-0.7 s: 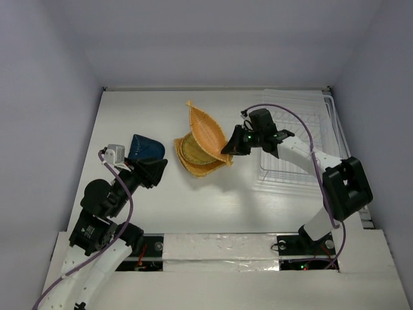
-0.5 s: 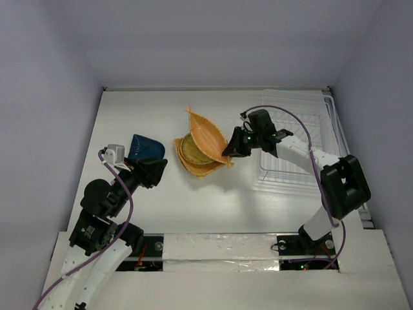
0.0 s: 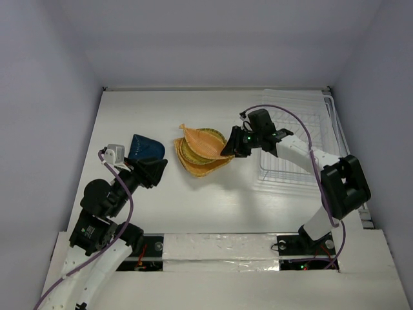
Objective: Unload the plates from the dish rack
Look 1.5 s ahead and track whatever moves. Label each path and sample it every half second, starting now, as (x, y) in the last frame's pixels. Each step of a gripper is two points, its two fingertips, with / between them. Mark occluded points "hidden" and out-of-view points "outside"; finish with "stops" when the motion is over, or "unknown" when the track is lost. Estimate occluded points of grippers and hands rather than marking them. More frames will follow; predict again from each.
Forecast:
left gripper: (167, 160)/(156, 158) (168, 160)/(155, 158) (165, 154)/(146, 152) (155, 145)/(132, 141)
right gripper: (221, 154)/(235, 156) (220, 143)/(238, 147) (256, 153)/(272, 149) (290, 165)/(307, 157)

